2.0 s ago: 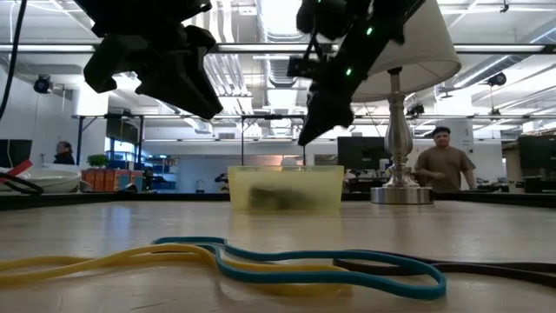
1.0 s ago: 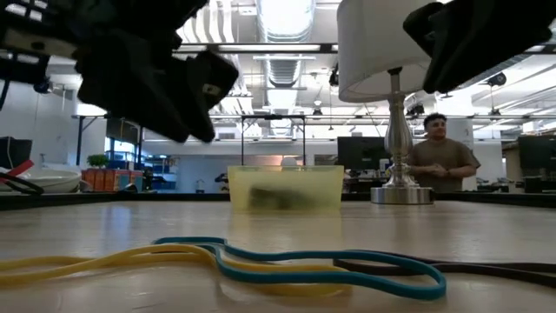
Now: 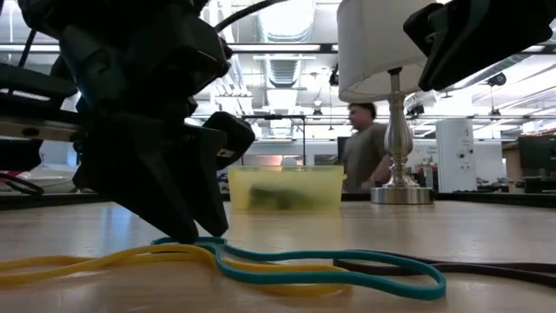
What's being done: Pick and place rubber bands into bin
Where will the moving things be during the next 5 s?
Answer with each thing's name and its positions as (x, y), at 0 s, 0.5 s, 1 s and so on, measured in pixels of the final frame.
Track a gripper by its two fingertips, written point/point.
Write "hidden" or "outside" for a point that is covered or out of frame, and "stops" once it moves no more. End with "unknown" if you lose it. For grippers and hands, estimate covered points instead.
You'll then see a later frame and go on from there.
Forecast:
teal rubber band: (304, 265) (304, 265) (305, 265) (280, 232) (269, 179) (265, 123) (266, 95) (275, 124) (281, 145) (281, 163) (283, 191)
robot's left gripper: (218, 228)/(196, 233) (205, 241)/(188, 242) (186, 275)/(185, 275) (250, 194)/(250, 194) (265, 134)/(265, 134) (268, 61)/(268, 61) (271, 50)/(271, 50) (271, 85)/(271, 85) (267, 106)/(267, 106) (266, 114)/(267, 116) (265, 123)/(266, 128)
robot's right gripper: (431, 89)/(423, 90) (430, 87)/(422, 88) (431, 90)/(423, 91) (435, 101)/(427, 101) (436, 107)/(429, 107) (436, 108)/(429, 108) (432, 104)/(425, 105) (432, 105)/(425, 105) stops

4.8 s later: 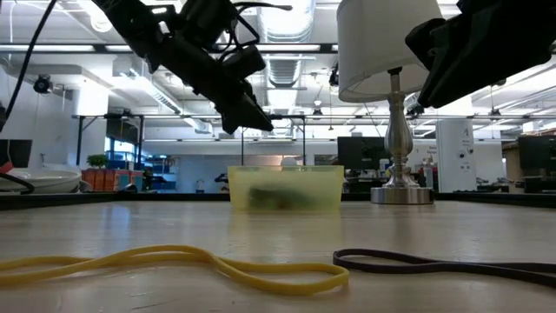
small dark band bundle: hidden hidden hidden hidden hidden hidden hidden hidden hidden (247, 76) (279, 126)
robot's left gripper: (266, 122)/(268, 127) (259, 112)/(257, 117) (182, 82)/(159, 77) (144, 51)/(109, 41) (60, 49)/outside outside outside outside outside (243, 77)/(243, 77) (271, 122)/(271, 122)
robot's right gripper: (430, 106)/(423, 107) (429, 106)/(421, 106) (426, 103)/(419, 103) (422, 97)/(415, 97) (420, 94)/(413, 95) (423, 100)/(415, 100) (423, 100)/(415, 100) (422, 99)/(415, 100) (422, 99)/(415, 99) (422, 99)/(414, 99) (426, 109)/(419, 109)

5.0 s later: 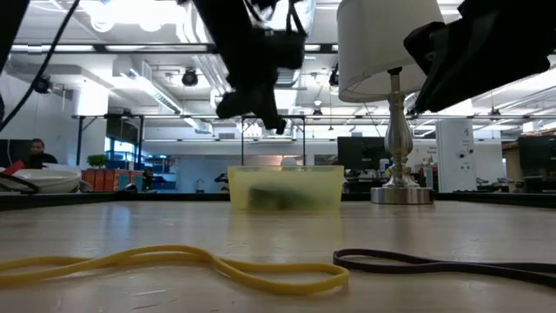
small dark band bundle: (279, 126) (277, 152) (277, 182) (278, 195) stops
robot's left gripper: (271, 122)/(271, 122) (270, 152)/(270, 152) (268, 153)/(267, 157) (242, 96)/(239, 98) (199, 62)/(191, 62) (188, 48)/(180, 47) stops
robot's right gripper: (426, 109)/(419, 109) (429, 115)/(422, 114) (429, 114)/(421, 114) outside outside outside outside outside outside outside outside

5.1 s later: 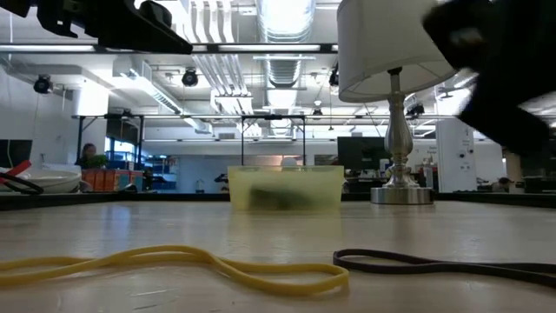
thick dark band bundle: (506, 124) (349, 106) (313, 134) (308, 158) (294, 187) stops
robot's left gripper: (190, 48)/(182, 47) (189, 49)/(182, 48) (188, 52)/(181, 51) (188, 53)/(180, 52) (188, 54)/(180, 53) (167, 49)/(148, 44) (237, 79)/(222, 75) (252, 116)/(241, 108) (203, 139)/(180, 130) (172, 219)/(143, 219) (177, 247)/(147, 251)
robot's right gripper: (484, 131)/(484, 131) (315, 76)/(315, 76) (306, 135)/(306, 135) (304, 149)/(304, 149) (298, 151)/(301, 148) (304, 100)/(303, 98) (373, 54)/(366, 54) (420, 69)/(412, 69) (426, 68)/(419, 68) stops

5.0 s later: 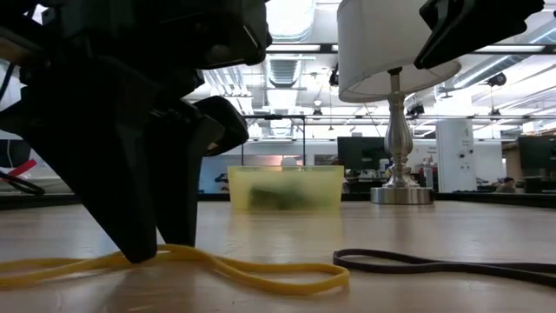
yellow rubber band: (169, 268) (170, 267) (217, 218) (271, 110) (276, 127) (278, 147) (281, 182) (281, 190) stops
robot's left gripper: (177, 247)/(147, 251) (171, 250)/(156, 253) (211, 205)/(211, 205) (264, 91)/(264, 91) (271, 104)/(271, 104) (271, 127)/(271, 127) (272, 128)/(273, 130) (252, 116)/(251, 118) (205, 135)/(196, 138) (161, 102)/(150, 100) (160, 99)/(148, 98)
robot's right gripper: (423, 66)/(417, 67) (423, 66)/(417, 67) (423, 66)/(417, 67) (422, 66)/(417, 66) (422, 65)/(417, 66) (423, 69)/(418, 69) (423, 68)/(417, 69) (435, 74)/(424, 77) (412, 109)/(388, 114) (389, 229)/(349, 224) (360, 257)/(334, 251)

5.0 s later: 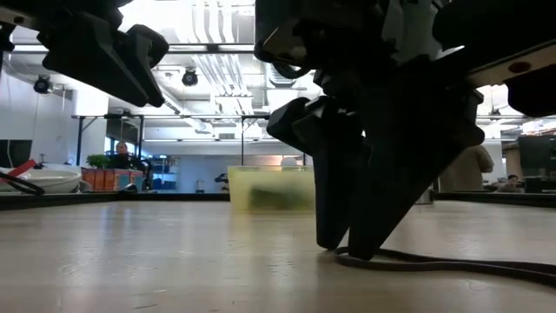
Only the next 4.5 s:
black rubber band: (452, 265) (452, 261) (433, 237) (374, 173) (300, 90) (285, 98) (285, 135) (285, 177) (285, 193) (285, 193)
robot's left gripper: (160, 99)/(148, 98) (161, 98)/(149, 97) (160, 99)/(148, 98) (160, 101)/(147, 100) (157, 105)/(145, 105) (157, 106)/(145, 105) (154, 112)/(142, 112) (156, 109)/(144, 108) (161, 101)/(149, 100) outside
robot's right gripper: (360, 257)/(334, 251) (360, 264)/(359, 264) (346, 178)/(346, 178) (296, 65)/(296, 65) (278, 24)/(278, 24) (278, 49)/(278, 49) (277, 91)/(277, 91) (290, 127)/(290, 127) (286, 128)/(286, 126) (298, 73)/(298, 73)

